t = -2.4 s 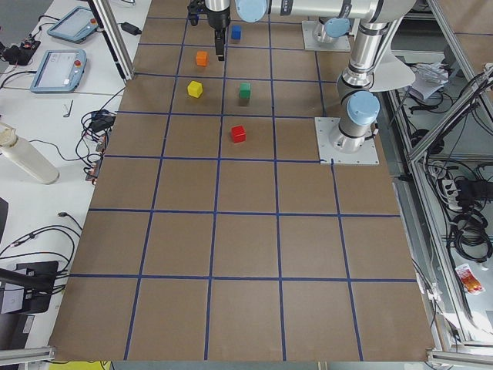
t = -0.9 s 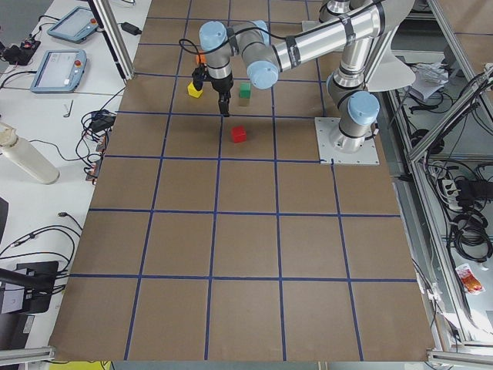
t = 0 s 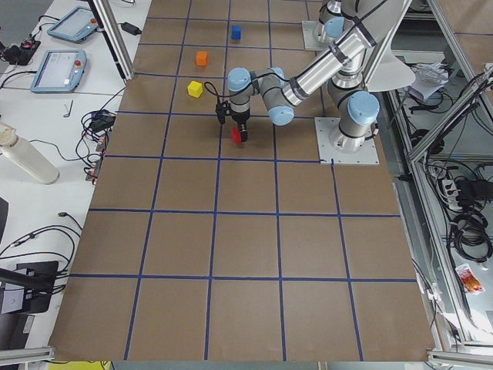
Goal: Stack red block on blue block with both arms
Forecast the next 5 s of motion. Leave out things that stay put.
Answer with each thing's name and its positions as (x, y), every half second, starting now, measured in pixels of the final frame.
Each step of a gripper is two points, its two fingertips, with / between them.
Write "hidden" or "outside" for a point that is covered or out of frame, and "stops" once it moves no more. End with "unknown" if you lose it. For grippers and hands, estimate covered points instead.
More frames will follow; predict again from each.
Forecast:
red block: (238, 134) (230, 119) (223, 101) (230, 69) (230, 66) (233, 69) stops
robot's left gripper: (244, 141)/(240, 126) (240, 138)/(238, 129) (226, 102)/(227, 94) (233, 73)/(233, 65) (234, 69)/(234, 61) (234, 71)/(235, 64) (231, 68)/(232, 56) (219, 66)/(218, 53) (217, 75)/(217, 59) (220, 75)/(220, 58) (222, 76)/(221, 58)
robot's right gripper: outside outside outside outside outside outside outside (233, 8)/outside (228, 46)/(232, 34) (230, 70)/(237, 58) (230, 76)/(239, 65)

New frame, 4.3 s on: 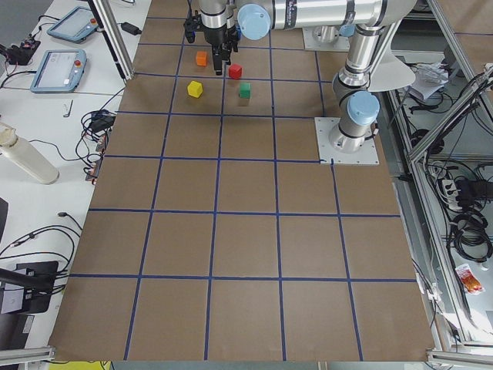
red block: (235, 72) (235, 71) (234, 71) (234, 60) (232, 28) (233, 25) stops
robot's right gripper: (228, 63)/(235, 52) (230, 74)/(239, 63) (232, 77)/(238, 68) (230, 70)/(235, 63) (229, 37)/(233, 30) (233, 20)/(235, 14) (234, 26)/(235, 20) stops

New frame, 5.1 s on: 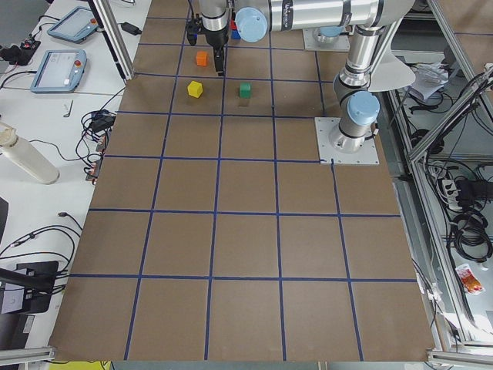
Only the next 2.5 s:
robot's right gripper: (235, 26)/(235, 20) (235, 27)/(236, 21) (233, 26)/(234, 16) (227, 10)/outside outside outside

